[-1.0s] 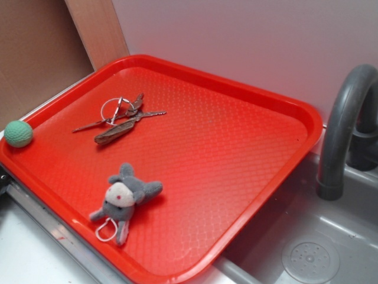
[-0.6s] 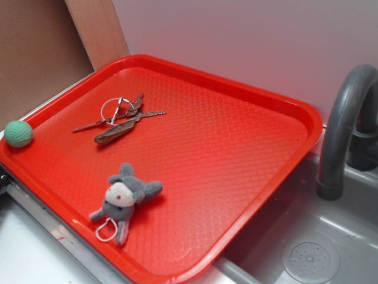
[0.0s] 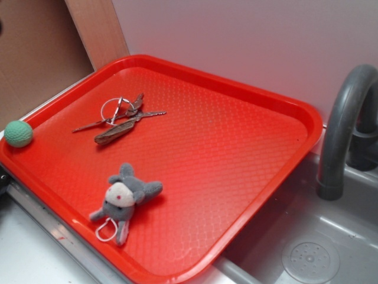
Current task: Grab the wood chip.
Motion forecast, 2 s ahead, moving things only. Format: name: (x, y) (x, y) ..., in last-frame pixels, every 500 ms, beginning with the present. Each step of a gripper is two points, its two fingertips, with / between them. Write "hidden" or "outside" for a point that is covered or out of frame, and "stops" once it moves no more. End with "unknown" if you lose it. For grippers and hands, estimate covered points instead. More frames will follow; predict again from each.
robot's right gripper: outside (33, 61)/(63, 68) (72, 100)/(101, 110) (92, 115)/(119, 126) (96, 118)/(112, 126)

